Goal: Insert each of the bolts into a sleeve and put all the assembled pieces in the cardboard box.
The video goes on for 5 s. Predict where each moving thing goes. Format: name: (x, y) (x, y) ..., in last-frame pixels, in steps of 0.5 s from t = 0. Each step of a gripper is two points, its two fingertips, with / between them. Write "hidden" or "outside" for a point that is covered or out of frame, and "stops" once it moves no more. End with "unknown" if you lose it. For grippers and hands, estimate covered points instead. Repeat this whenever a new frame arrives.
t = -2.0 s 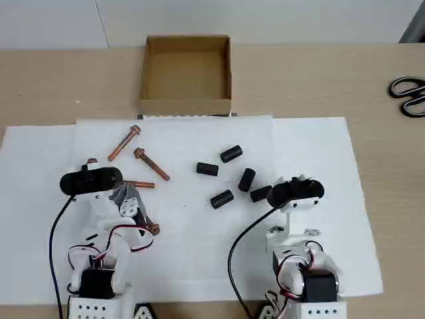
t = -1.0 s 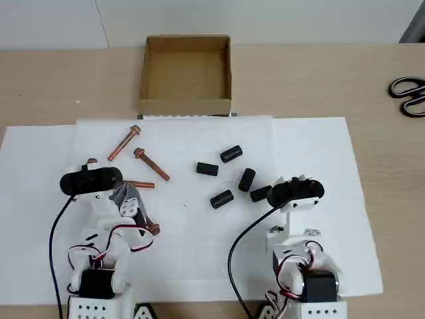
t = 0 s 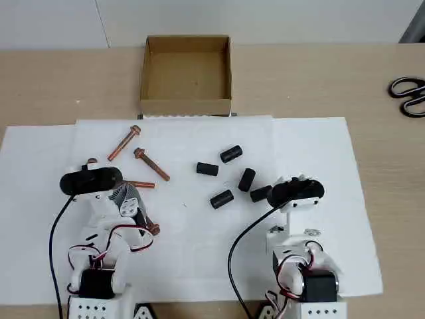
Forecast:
left gripper: (123, 184)/(129, 183) (123, 184)/(129, 183) (123, 184)/(129, 183) (123, 184)/(129, 183) (126, 184)/(132, 183) (126, 181)/(132, 180) (116, 173)/(123, 173) (109, 172)/(116, 172) (109, 178)/(116, 178) stops
right gripper: (285, 195)/(292, 195) (285, 195)/(292, 195) (285, 195)/(292, 195) (285, 195)/(292, 195) (285, 195)/(292, 194) (290, 189)/(297, 189) (301, 177)/(308, 177) (300, 172)/(308, 173) (272, 175)/(281, 175) (243, 174)/(255, 173) (234, 175)/(253, 171)

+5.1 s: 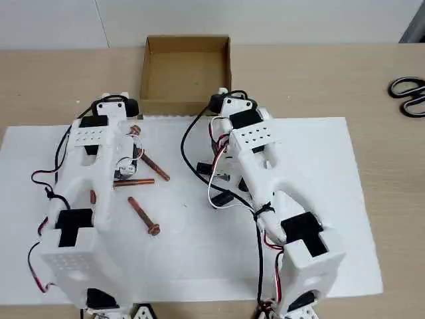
black sleeve: (247, 180) (247, 180) (247, 181) (248, 181) (247, 179) (267, 174) (291, 182) (310, 198) (328, 214) stops
left gripper: (112, 179)/(119, 179) (112, 179)/(119, 179) (113, 179)/(120, 179) (114, 179)/(121, 179) (114, 179)/(121, 179) (112, 178)/(119, 179) (103, 176)/(112, 176) (91, 173)/(101, 172) (79, 171)/(91, 169) (81, 172)/(95, 170) (83, 174)/(99, 172)
right gripper: (232, 175)/(252, 170) (234, 180)/(256, 177) (238, 179)/(256, 180) (242, 178)/(256, 182) (241, 176)/(254, 179) (261, 172)/(274, 175) (285, 180)/(299, 184) (304, 195)/(317, 200) (322, 209)/(335, 217) stops

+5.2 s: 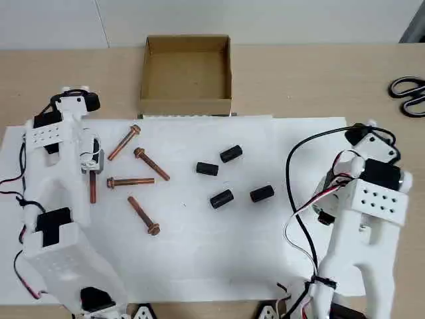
copper bolt: (92, 181) (92, 181) (92, 181) (85, 157) (104, 167) (122, 176) (149, 184) (169, 190) (176, 194) (180, 206) (183, 219)
black sleeve: (328, 214) (328, 214) (328, 214) (314, 194) hidden hidden hidden (198, 224) (197, 221) (192, 222) (187, 224)
left gripper: (84, 175)/(100, 173) (86, 178)/(102, 177) (89, 177)/(97, 177) (80, 148)/(91, 148) (95, 157)/(107, 155) (111, 167)/(122, 163) (137, 174)/(149, 169) (158, 179)/(170, 174) (167, 183)/(179, 179) (172, 196)/(185, 194) (176, 211)/(191, 211)
right gripper: (322, 209)/(335, 217) (322, 209)/(335, 217) (322, 209)/(335, 217) (307, 195)/(323, 197) (269, 205)/(283, 202) (231, 215)/(244, 206) (205, 226)/(218, 214) (190, 231)/(204, 218) (187, 227)/(202, 215) (184, 227)/(198, 213) (182, 227)/(193, 213)

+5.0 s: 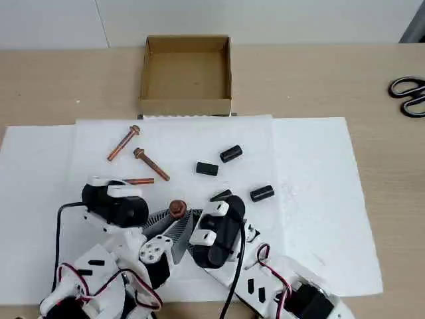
copper bolt: (183, 219) (191, 221) (191, 222) (218, 202) hidden hidden (220, 80) (203, 64) hidden hidden hidden
black sleeve: (187, 224) (190, 223) (193, 224) hidden hidden hidden (220, 83) (204, 66) hidden hidden hidden
left gripper: (176, 211)/(191, 211) (181, 212)/(203, 222) (168, 207)/(197, 220) (110, 186)/(118, 186) (116, 188)/(123, 188) (122, 190)/(128, 191) (122, 190)/(128, 191) (122, 190)/(128, 191) (120, 190)/(127, 190) stops
right gripper: (182, 227)/(193, 213) (184, 226)/(197, 209) (186, 227)/(198, 210) (211, 208)/(225, 197) (222, 188)/(235, 179) (232, 168)/(246, 161) (214, 86)/(227, 82) (199, 69)/(211, 65) (199, 76)/(213, 72) (199, 84)/(215, 79) (201, 96)/(217, 90)

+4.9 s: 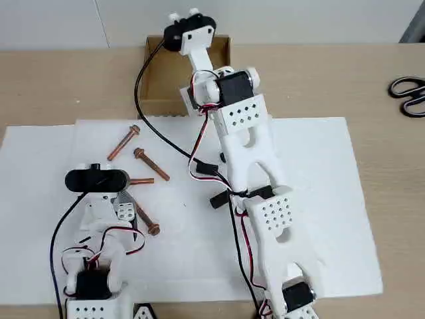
black sleeve: (207, 169) (207, 169) (207, 169) (207, 169) (207, 169) hidden hidden hidden hidden hidden (311, 194)
left gripper: (117, 189)/(124, 190) (117, 189)/(124, 190) (117, 189)/(124, 190) (116, 189)/(123, 190) (116, 189)/(122, 190) (116, 189)/(122, 190) (116, 189)/(122, 190) (116, 189)/(122, 190) (115, 189)/(122, 190) (115, 188)/(122, 189) (111, 175)/(119, 176)
right gripper: (200, 90)/(217, 84) (203, 121)/(215, 110) (207, 152)/(213, 136) (207, 168)/(211, 150) (205, 173)/(209, 157) (205, 175)/(209, 160) (205, 176)/(208, 162) (206, 173)/(209, 161) (225, 173)/(230, 165) (270, 179)/(280, 180) (304, 190)/(318, 197)

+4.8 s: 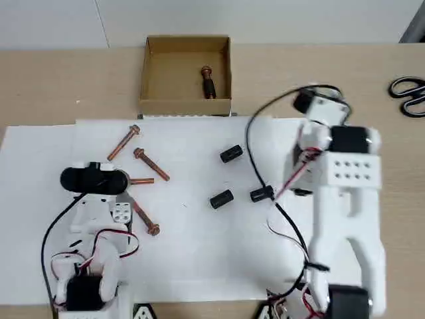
copper bolt: (124, 142) (124, 142) (124, 142) (124, 142) (124, 142) (124, 142) (124, 142) hidden hidden (103, 120) (93, 141)
black sleeve: (304, 187) (321, 205) (336, 214) (338, 218) (333, 227) (329, 224) (326, 223) (328, 218) (323, 198) (301, 188) (290, 198)
left gripper: (115, 187)/(122, 188) (106, 156)/(114, 158) (104, 144)/(116, 148) (108, 133)/(123, 138) (112, 133)/(128, 139) (116, 135)/(131, 141) (120, 136)/(134, 143) (123, 131)/(131, 137) (116, 112)/(125, 116) (99, 110)/(110, 111) (88, 129)/(100, 128)
right gripper: (297, 183)/(311, 190) (315, 200)/(328, 208) (330, 209)/(343, 217) (332, 213)/(345, 221) (327, 222)/(340, 230) (323, 220)/(336, 228) (320, 218)/(333, 226) (322, 213)/(335, 221) (316, 196)/(330, 202) (294, 189)/(309, 189) (282, 200)/(297, 197)

